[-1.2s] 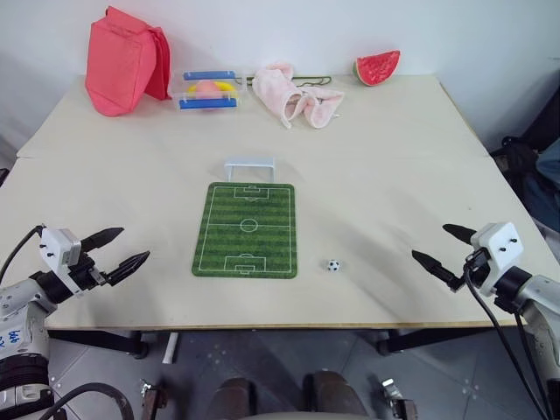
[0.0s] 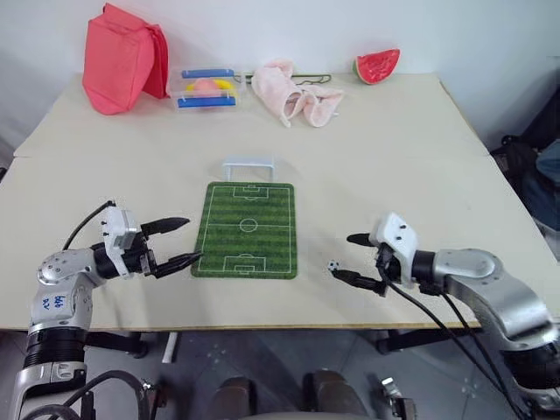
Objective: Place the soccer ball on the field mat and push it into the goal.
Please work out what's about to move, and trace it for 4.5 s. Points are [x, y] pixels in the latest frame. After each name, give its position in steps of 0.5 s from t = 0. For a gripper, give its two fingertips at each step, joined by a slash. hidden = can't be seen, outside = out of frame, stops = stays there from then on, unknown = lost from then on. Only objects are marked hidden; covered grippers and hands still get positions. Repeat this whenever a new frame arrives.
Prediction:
small black-and-white soccer ball: [334, 265] [334, 264] [316, 245] [280, 224] [259, 241] [237, 258] [237, 259] [237, 259] [239, 244] [241, 226]
left gripper: [190, 220]/[203, 254] [190, 228]/[203, 263] [186, 232]/[199, 266] [182, 240]/[193, 276] [176, 241]/[186, 278] [170, 243]/[180, 281] [173, 237]/[184, 275] [173, 233]/[185, 270] stops
right gripper: [347, 239]/[332, 272] [334, 248]/[325, 272] [313, 239]/[309, 253] [277, 218]/[274, 232] [256, 235]/[253, 249] [235, 252]/[233, 266] [235, 250]/[231, 270] [225, 236]/[223, 252] [231, 229]/[229, 239] [242, 224]/[241, 228]

